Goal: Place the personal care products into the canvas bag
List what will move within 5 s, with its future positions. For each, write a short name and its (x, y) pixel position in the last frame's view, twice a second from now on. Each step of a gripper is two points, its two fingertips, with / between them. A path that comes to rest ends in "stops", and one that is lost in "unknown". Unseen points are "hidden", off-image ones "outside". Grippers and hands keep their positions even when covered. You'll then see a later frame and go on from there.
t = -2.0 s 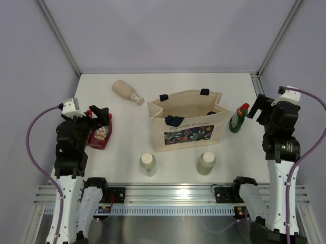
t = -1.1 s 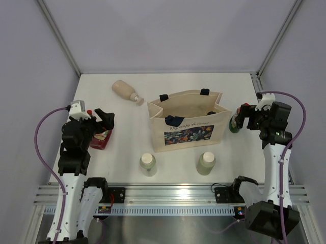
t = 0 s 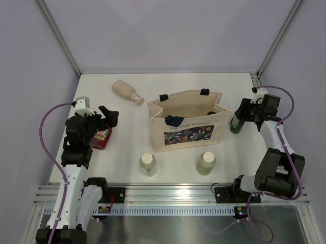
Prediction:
canvas bag with floral print: (188, 121) (188, 121) (188, 121) (188, 121) (190, 120) (196, 115) stops
green dish soap bottle with red cap: (238, 120) (246, 99) (226, 77) (203, 95) (205, 105) hidden hidden hidden hidden hidden hidden
robot's left gripper: (102, 115)/(117, 112) (106, 114)/(121, 112) (107, 114)/(122, 112) (107, 113)/(122, 112) (109, 115)/(124, 114) (111, 116)/(126, 115) (117, 118)/(130, 118) (130, 129)/(144, 130) (140, 145)/(156, 148) (141, 156)/(158, 163) (143, 157)/(156, 162)
robot's right gripper: (236, 113)/(245, 114) (243, 95)/(253, 96) (227, 68)/(237, 65) (198, 86)/(205, 82) (199, 104)/(206, 99) (200, 105)/(207, 100) (197, 106)/(208, 98) (196, 117)/(200, 101) (199, 133)/(201, 118) (200, 138)/(202, 123) (200, 141)/(203, 126)

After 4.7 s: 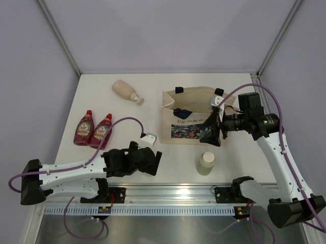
pale translucent bottle with white cap: (148, 165) (148, 163) (165, 129) (191, 103) hidden hidden (195, 119) stops
pale green bottle with white cap: (206, 164) (206, 164) (206, 164) (206, 164) (206, 164) (206, 164) (206, 164) (206, 161) (206, 159) (206, 159) (202, 152)
robot's left gripper: (140, 158)/(157, 165) (144, 154)/(156, 160) (152, 122)/(166, 127) (191, 69)/(204, 74) (195, 94)/(206, 100) (196, 105)/(206, 111) (196, 88)/(210, 97) (162, 85)/(178, 97) (145, 103)/(162, 111) (145, 106)/(162, 113) (144, 108)/(161, 114)
robot's right gripper: (200, 140)/(202, 125) (201, 141)/(204, 126) (202, 135)/(207, 122) (213, 127)/(220, 116) (214, 127)/(222, 117) (214, 140)/(217, 126) (214, 159)/(214, 140) (209, 171)/(207, 152) (205, 164)/(206, 147) (206, 166)/(208, 150) (204, 164)/(205, 151)

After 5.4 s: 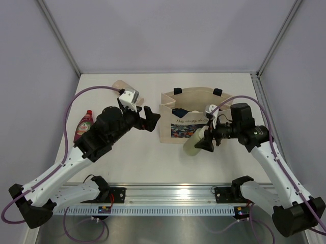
pale green bottle with white cap: (197, 142) (191, 101) (193, 97) hidden hidden hidden (178, 123) hidden hidden hidden hidden
beige pump bottle: (126, 91) (126, 91) (126, 91) (126, 91) (126, 91) (126, 91) (126, 91) (127, 92) (131, 104) (138, 117) (142, 113)
robot's left gripper: (142, 108)/(160, 115) (139, 109)/(157, 115) (135, 110)/(153, 115) (135, 114)/(153, 116) (125, 112)/(137, 100) (122, 103)/(130, 90) (124, 98)/(130, 85) (124, 97)/(129, 87) (124, 108)/(134, 100) (134, 120)/(143, 114) (142, 117)/(147, 109)
robot's right gripper: (195, 145)/(199, 133) (188, 90)/(195, 78) (183, 107)/(190, 98) (171, 110)/(182, 106) (168, 120)/(177, 110) (184, 117)/(191, 102) (191, 125)/(197, 110) (191, 125)/(198, 110) (192, 125)/(199, 109) (191, 126)/(197, 112) (190, 127)/(196, 113)

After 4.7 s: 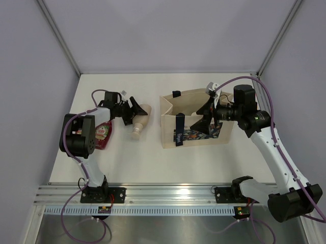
beige pump bottle: (141, 119) (143, 108) (143, 101) (142, 97) (143, 89) (159, 82) (179, 81) (189, 83) (191, 80) (199, 83) (197, 88)
robot's left gripper: (139, 120)/(147, 113) (144, 111)/(146, 101) (146, 102)/(144, 92) (146, 100)/(143, 90) (145, 90)/(141, 80) (159, 80)/(156, 70) (182, 84)/(185, 76) (188, 88)/(195, 81) (187, 83)/(194, 76) (178, 86)/(187, 81) (165, 85)/(174, 80)
robot's right gripper: (191, 127)/(196, 113) (189, 127)/(194, 114) (163, 99)/(172, 91) (140, 94)/(154, 93) (138, 94)/(151, 93) (146, 84)/(158, 85) (173, 88)/(183, 90) (185, 89)/(191, 90) (189, 83)/(193, 83) (200, 86)/(203, 86) (202, 94)/(203, 88)

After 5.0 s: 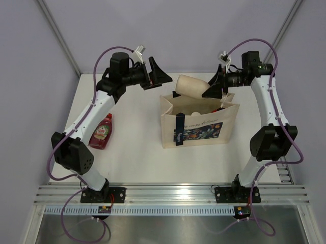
beige pump bottle: (197, 88) (194, 100) (188, 108) (182, 109) (182, 109) (184, 109) hidden (187, 109) stops
red dish soap bottle: (101, 133) (101, 133) (101, 133) (101, 133) (102, 133) (103, 131) (142, 131) (150, 109) (151, 103) (148, 97) (144, 91)
robot's left gripper: (162, 84)/(172, 79) (139, 86)/(151, 83) (117, 116)/(134, 113) (101, 128)/(119, 130) (93, 126)/(108, 130) (105, 124)/(108, 125) (141, 125)/(143, 124) (145, 107)/(145, 106) (144, 100)/(144, 98) (143, 89)/(142, 88) (140, 82)/(139, 81)
robot's right gripper: (202, 95)/(203, 89) (197, 104)/(197, 95) (197, 114)/(196, 103) (196, 108)/(199, 92) (199, 106)/(203, 90) (200, 108)/(204, 93) (173, 125)/(174, 113) (153, 115)/(162, 108) (150, 91)/(158, 80) (151, 95)/(159, 91) (146, 88)/(147, 89)

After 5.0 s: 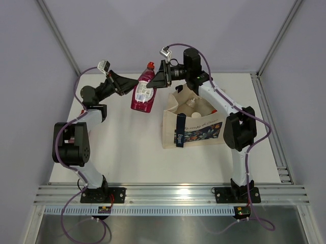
red dish soap bottle: (144, 90) (152, 83) (155, 89) (179, 79) (201, 77) (203, 107) (199, 121) hidden hidden hidden hidden
red dish soap bottle: (79, 129) (80, 129) hidden (80, 129) (80, 129) (80, 129) (80, 129) hidden (111, 125) (126, 121) (152, 88)
robot's left gripper: (139, 82)/(139, 80) (146, 75)/(146, 74) (159, 76)/(162, 74) (170, 70)/(175, 67) (128, 78)/(142, 73) (72, 119)/(91, 115) (73, 133)/(90, 132) (73, 129)/(83, 129) (97, 126)/(103, 123) (127, 123)/(128, 118) (150, 82)/(149, 79)
robot's right gripper: (146, 87)/(147, 88) (152, 80)/(151, 81) (155, 85)/(154, 86) (179, 73)/(178, 74) (200, 69)/(201, 68) (201, 110)/(203, 104) (203, 105)/(207, 89) (202, 100)/(208, 85) (199, 101)/(203, 86) (195, 103)/(199, 92) (199, 98)/(204, 89)

